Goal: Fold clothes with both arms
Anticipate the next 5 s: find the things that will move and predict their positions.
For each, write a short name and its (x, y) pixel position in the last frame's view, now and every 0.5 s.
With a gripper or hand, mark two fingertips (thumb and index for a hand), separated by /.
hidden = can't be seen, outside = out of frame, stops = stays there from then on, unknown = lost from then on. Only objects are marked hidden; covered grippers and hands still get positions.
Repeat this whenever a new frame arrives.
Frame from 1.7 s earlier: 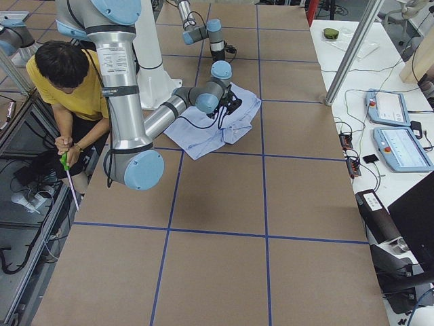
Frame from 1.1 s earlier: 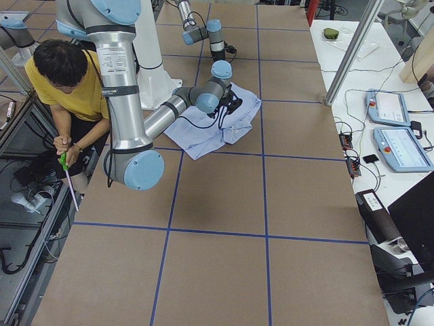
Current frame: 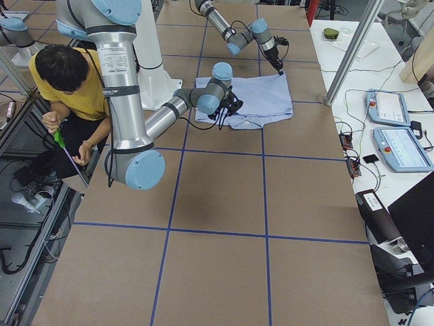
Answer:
hand on the right: (79, 157)/(74, 158) (72, 150)/(67, 153) (66, 144)/(60, 147) (65, 143)/(59, 146) (65, 142)/(60, 146) (65, 141)/(60, 145) stops
robot's left gripper: (281, 75)/(281, 75) (290, 71)/(291, 72) (279, 54)/(283, 56) (275, 49)/(279, 50) stops
robot's right gripper: (227, 109)/(215, 119) (231, 103)/(220, 115) (223, 95)/(213, 107) (215, 97)/(206, 108) (215, 98)/(207, 108) (212, 102)/(211, 103) (211, 100)/(211, 100) (211, 105)/(211, 105) (215, 103)/(209, 109) (215, 99)/(203, 109) (216, 101)/(204, 111)

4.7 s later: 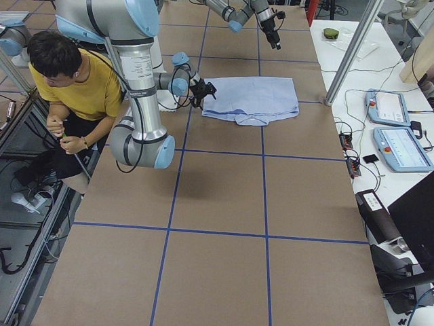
green-handled grabber stick: (76, 157) (76, 157) (76, 157) (78, 154) (83, 147) stops
hand on the left: (60, 124)/(62, 128) (60, 124)/(62, 127) (59, 124)/(62, 127) (61, 121)/(63, 125) (64, 116)/(65, 121) (65, 115)/(67, 119) stops
hand on the right: (64, 139)/(60, 142) (63, 139)/(60, 142) (63, 139)/(60, 142) (65, 134)/(61, 139) (69, 125)/(64, 133) (72, 122)/(66, 130) (75, 121)/(68, 129) (76, 120)/(68, 129) (76, 121)/(68, 129) (76, 121)/(68, 130) (74, 128)/(68, 135)
robot's left gripper: (274, 49)/(279, 50) (274, 49)/(279, 50) (274, 49)/(279, 50) (274, 49)/(279, 50) (274, 49)/(279, 50) (273, 49)/(279, 49) (260, 54)/(266, 52) stops
robot's right gripper: (215, 100)/(203, 110) (217, 104)/(206, 113) (216, 107)/(207, 114) (213, 110)/(213, 110) (214, 108)/(214, 108) (214, 107)/(214, 107) (212, 109)/(211, 109) (214, 106)/(206, 112) (213, 105)/(201, 114) stops

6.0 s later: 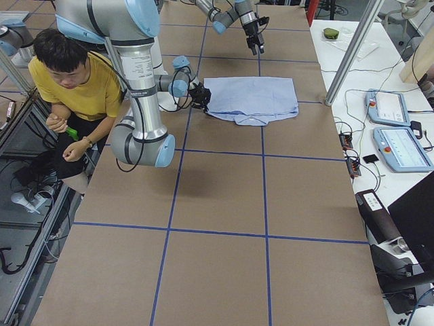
green-handled grabber stick: (83, 149) (81, 150) (80, 150) (79, 147) (79, 141) (77, 143) (74, 148) (72, 152) stops
hand on the left: (64, 121)/(65, 124) (60, 121)/(62, 125) (56, 121)/(59, 126) (54, 119)/(57, 125) (54, 114)/(56, 121) (47, 117)/(51, 124) (40, 122)/(44, 129) (33, 127)/(37, 134) (28, 128)/(32, 135) stops
hand on the right: (68, 149)/(64, 156) (67, 149)/(64, 155) (66, 148)/(64, 154) (67, 149)/(65, 154) (71, 151)/(69, 156) (72, 152)/(70, 157) (73, 153)/(71, 158) (74, 153)/(72, 158) (76, 155)/(75, 159) stops
robot's left gripper: (256, 56)/(262, 54) (242, 62)/(249, 60) (214, 72)/(221, 70) (203, 78)/(210, 78) (203, 79)/(209, 79) (206, 79)/(207, 79) (203, 71)/(204, 71) (201, 59)/(201, 59) (224, 57)/(224, 57) (242, 60)/(243, 60) (261, 62)/(261, 62)
robot's right gripper: (208, 111)/(207, 111) (207, 108)/(207, 109) (207, 107)/(206, 107) (207, 107)/(206, 107) (207, 107)/(206, 107) (207, 107)/(206, 107) (205, 101)/(204, 101) (206, 86)/(205, 86) (234, 87)/(233, 88) (253, 92)/(252, 92) (265, 91)/(265, 92)

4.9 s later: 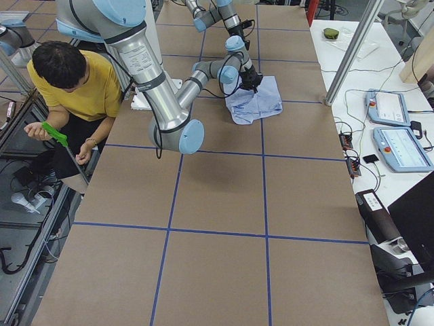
light blue shirt: (254, 98) (261, 99) (266, 99) stops
green-handled grabber stick: (69, 151) (71, 147) (73, 146) (73, 154) (75, 155) (78, 152) (80, 151) (76, 158) (75, 162) hidden hidden
hand on the left: (26, 129)/(31, 135) (29, 131)/(33, 135) (31, 133)/(35, 136) (31, 135)/(35, 139) (33, 136)/(39, 141) (33, 116)/(37, 122) (31, 95)/(33, 101) (29, 89)/(25, 89) (28, 86)/(20, 83) outside outside
hand on the right: (78, 156)/(77, 160) (78, 156)/(76, 160) (75, 154)/(73, 159) (67, 150)/(64, 154) (65, 145)/(62, 148) (67, 137)/(62, 144) (69, 131)/(63, 140) (69, 135)/(63, 142) (73, 137)/(69, 143) (82, 137)/(79, 142) (87, 136)/(85, 141)
robot's left gripper: (256, 62)/(257, 62) (268, 66)/(268, 66) (276, 71)/(276, 71) (283, 70)/(288, 70) (282, 63)/(290, 63) (270, 48)/(272, 51) (264, 23)/(261, 27) (262, 12)/(256, 17) outside/(257, 3) outside/(251, 0) outside/(244, 2)
robot's right gripper: (263, 92)/(262, 92) (273, 95)/(272, 95) (280, 97)/(278, 98) (293, 97)/(285, 102) (300, 96)/(287, 106) (294, 117)/(286, 131) (287, 147)/(287, 165) (285, 174)/(288, 194) (282, 186)/(284, 207) (269, 194)/(269, 217) (250, 190)/(251, 212)

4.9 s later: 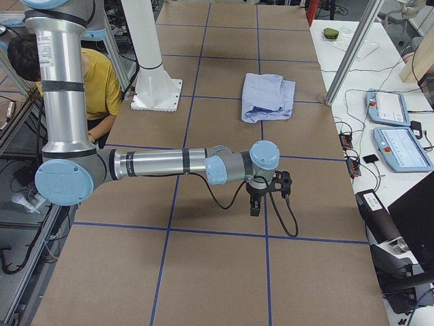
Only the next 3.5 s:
green-handled grabber stick: hidden hidden hidden hidden (66, 198) (70, 196) (73, 195) (76, 194)
hand on the left: outside outside outside outside (79, 124)/(73, 131) (78, 121)/(74, 126) (78, 118)/(75, 122) (77, 115)/(76, 120)
hand on the right: (88, 136)/(86, 141) (85, 135)/(83, 142) (81, 135)/(79, 142) (76, 135)/(75, 142) (73, 135)/(71, 142) (74, 133)/(73, 141) (75, 132)/(74, 140) (76, 130)/(75, 139)
robot's right gripper: (254, 191)/(254, 212) (245, 194)/(247, 216) (245, 197)/(247, 220) (242, 202)/(243, 225) (240, 204)/(240, 227) (241, 202)/(241, 224) (244, 198)/(244, 221) (246, 197)/(246, 220)

